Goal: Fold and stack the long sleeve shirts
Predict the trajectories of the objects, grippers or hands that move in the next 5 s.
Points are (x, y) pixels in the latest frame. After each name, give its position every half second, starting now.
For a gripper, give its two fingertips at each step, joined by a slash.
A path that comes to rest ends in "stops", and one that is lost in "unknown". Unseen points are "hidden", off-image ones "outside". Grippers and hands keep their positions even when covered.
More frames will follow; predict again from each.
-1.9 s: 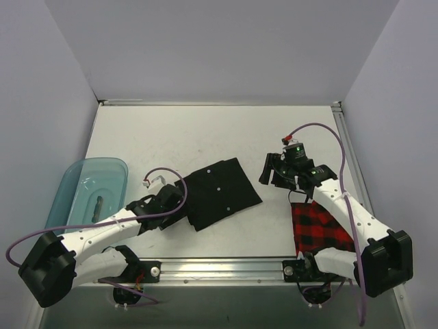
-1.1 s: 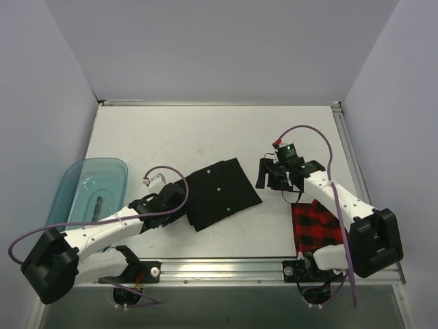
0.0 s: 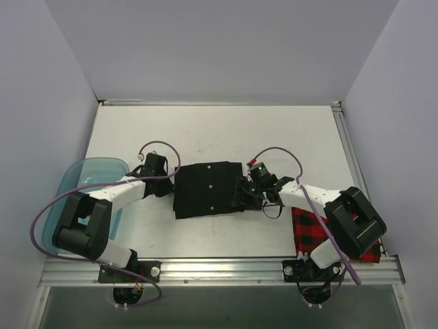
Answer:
black button-up shirt: (210, 190) (210, 190) (210, 190) (210, 190) (207, 189) (199, 187) (201, 188) (203, 190) (205, 193) (217, 192) (268, 164)
left gripper: (173, 183)/(174, 189) (202, 173)/(204, 189) (236, 182)/(238, 197) (244, 196)/(242, 204) (240, 199)/(238, 205) (232, 194)/(230, 200) (233, 195)/(231, 201) (233, 195)/(231, 201) (235, 196)/(234, 203) (225, 180)/(229, 196) (166, 149)/(176, 174)
right gripper: (234, 204)/(242, 207) (259, 193)/(276, 199) (279, 196)/(299, 207) (292, 204)/(309, 218) (293, 201)/(310, 214) (279, 186)/(296, 197) (252, 184)/(262, 202) (240, 180)/(247, 202) (237, 182)/(242, 198) (242, 179)/(245, 185) (274, 151)/(277, 154)

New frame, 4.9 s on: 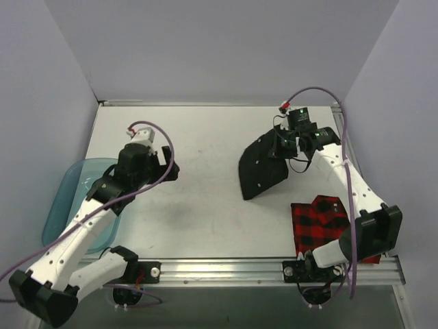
black button-up shirt: (264, 164) (299, 164) (248, 183) (239, 192) (235, 195) (235, 195) (235, 195) (235, 195) (232, 196) (228, 197) (226, 198)
left gripper: (167, 147)/(178, 171) (157, 168)/(165, 192) (147, 165)/(159, 188) (142, 163)/(157, 183) (157, 154)/(179, 175) (178, 153)/(198, 176) (187, 163)/(200, 184) (194, 171)/(203, 189) (191, 182)/(197, 193) (186, 193)/(188, 198) (184, 195)/(186, 199)
right gripper: (274, 151)/(276, 154) (276, 149)/(279, 153) (212, 191)/(214, 195) (199, 209)/(201, 217) (211, 205)/(221, 215) (242, 186)/(257, 191) (257, 174)/(270, 177) (261, 168)/(272, 173) (255, 166)/(264, 171) (247, 165)/(254, 169) (249, 154)/(266, 160)

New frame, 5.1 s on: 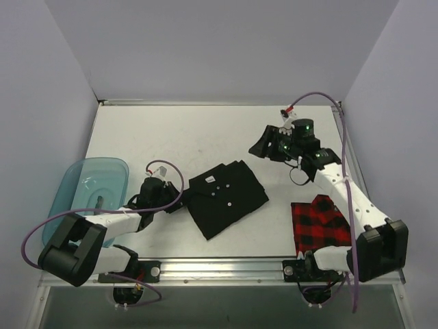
black button-up shirt: (226, 198) (222, 195) (222, 195) (220, 196) (218, 197) (215, 196) (211, 192) (210, 190) (208, 188) (187, 171) (187, 171)
left gripper: (184, 195)/(186, 199) (182, 196)/(184, 200) (181, 196)/(183, 200) (179, 197)/(181, 202) (177, 199)/(178, 203) (173, 195)/(175, 199) (173, 168)/(181, 183) (192, 156)/(203, 176) (223, 175)/(225, 187) (191, 154)/(194, 166) (168, 140)/(177, 160)
right gripper: (250, 151)/(270, 158) (237, 177)/(251, 188) (235, 152)/(243, 162) (234, 152)/(244, 162) (232, 153)/(245, 163) (234, 174)/(247, 183) (247, 177)/(262, 186) (264, 180)/(280, 187) (281, 197)/(295, 202) (294, 197)/(308, 205) (308, 201)/(324, 216)

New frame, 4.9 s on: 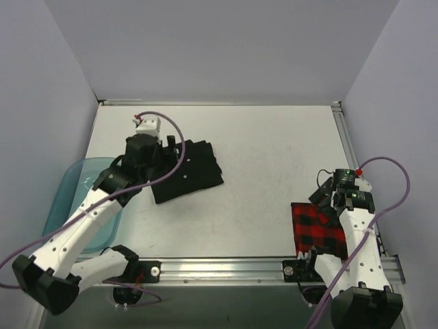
black button-up shirt: (187, 171) (187, 171) (187, 171) (187, 171) (187, 171) (189, 177) (190, 197) (190, 204) stops
red and black plaid shirt: (334, 230) (333, 228) (309, 204) (288, 182) (283, 176) stops
left gripper: (171, 136)/(180, 157) (159, 149)/(167, 168) (152, 149)/(161, 169) (154, 151)/(162, 170) (189, 148)/(193, 168) (215, 162)/(217, 177) (212, 180)/(212, 195) (171, 185)/(173, 207) (165, 196)/(168, 214) (164, 200)/(167, 215) (164, 202)/(166, 215)
right gripper: (310, 199)/(326, 215) (303, 206)/(317, 220) (280, 186)/(296, 201) (255, 156)/(276, 175) (257, 170)/(277, 183) (261, 189)/(280, 197) (254, 199)/(274, 202) (229, 199)/(247, 196) (219, 186)/(235, 189) (220, 187)/(231, 187) (223, 189)/(227, 190)

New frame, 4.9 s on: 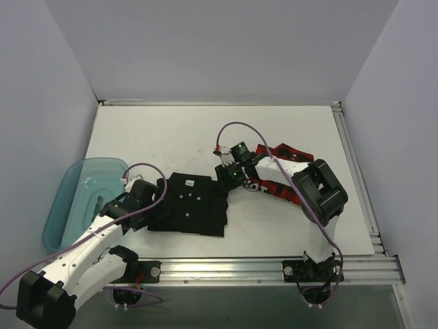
black button-up shirt: (190, 204) (195, 203) (197, 203) (202, 198) (244, 178) (275, 172) (285, 172) stops
left gripper: (164, 201)/(167, 215) (161, 211)/(162, 219) (162, 213)/(163, 217) (163, 206)/(164, 210) (202, 181)/(203, 184) (234, 171)/(235, 175) (248, 175)/(248, 179) (248, 177)/(248, 182) (242, 162)/(248, 181) (184, 137)/(200, 160) (146, 145)/(163, 168)
right gripper: (222, 189)/(227, 190) (229, 189)/(232, 190) (231, 189)/(234, 190) (236, 180)/(239, 181) (277, 166)/(281, 168) (306, 160)/(310, 162) (314, 160)/(317, 161) (310, 158)/(319, 162) (304, 151)/(321, 158) (263, 162)/(280, 168) (233, 174)/(248, 180)

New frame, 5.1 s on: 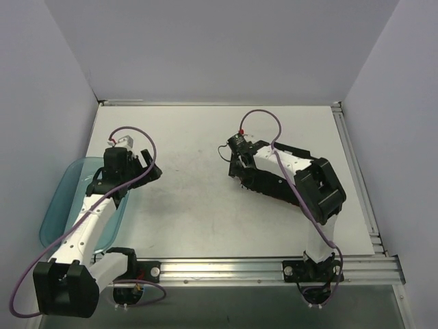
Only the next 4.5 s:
black button-up shirt: (285, 174) (286, 175) (288, 177) (320, 193) (330, 198) stops
red and black plaid shirt: (283, 175) (284, 177) (286, 179) (318, 195) (328, 200) stops
left gripper: (145, 150)/(162, 173) (143, 150)/(160, 173) (142, 149)/(160, 172) (142, 150)/(160, 173) (143, 151)/(161, 173) (143, 151)/(161, 173) (144, 151)/(162, 173) (144, 151)/(162, 173) (100, 176)/(124, 182) (66, 197)/(95, 188)
right gripper: (231, 175)/(246, 182) (239, 169)/(249, 173) (247, 165)/(253, 166) (276, 186)/(282, 188) (278, 192)/(287, 192) (278, 184)/(289, 184) (280, 183)/(291, 184) (266, 172)/(286, 174) (312, 190)/(328, 178) (351, 208)/(363, 183)

